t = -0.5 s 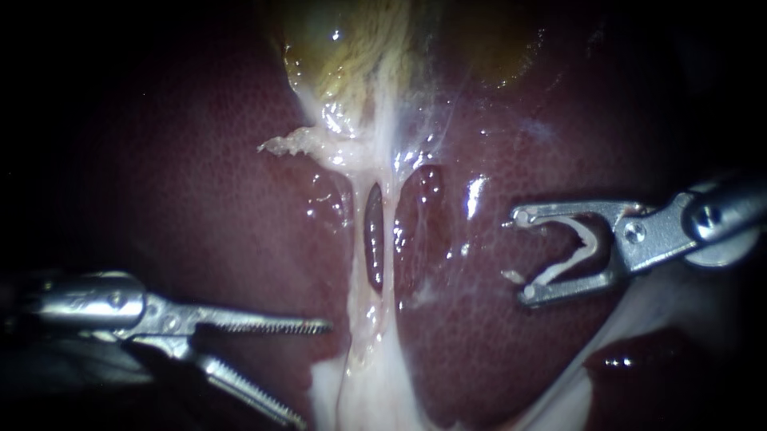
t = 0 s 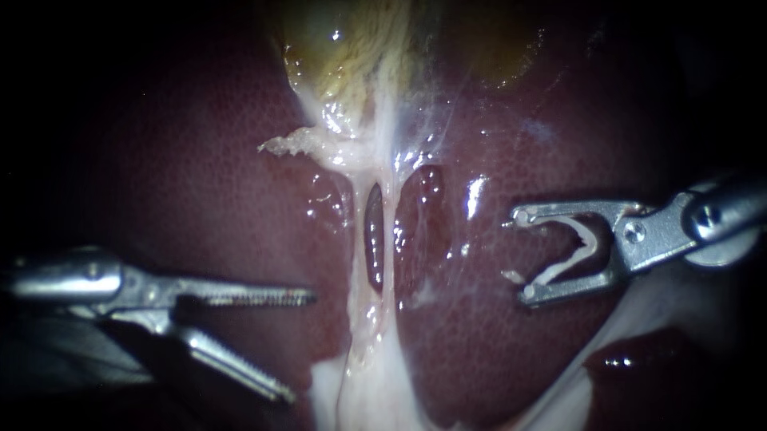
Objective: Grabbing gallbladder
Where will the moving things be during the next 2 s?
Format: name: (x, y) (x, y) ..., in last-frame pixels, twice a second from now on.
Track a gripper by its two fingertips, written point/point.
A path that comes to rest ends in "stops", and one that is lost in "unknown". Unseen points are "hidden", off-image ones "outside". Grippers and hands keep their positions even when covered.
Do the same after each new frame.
left gripper: (314, 296)/(294, 400) (282, 131)/(276, 213) (310, 114)/(312, 176) (317, 132)/(318, 172) (315, 130)/(315, 149)

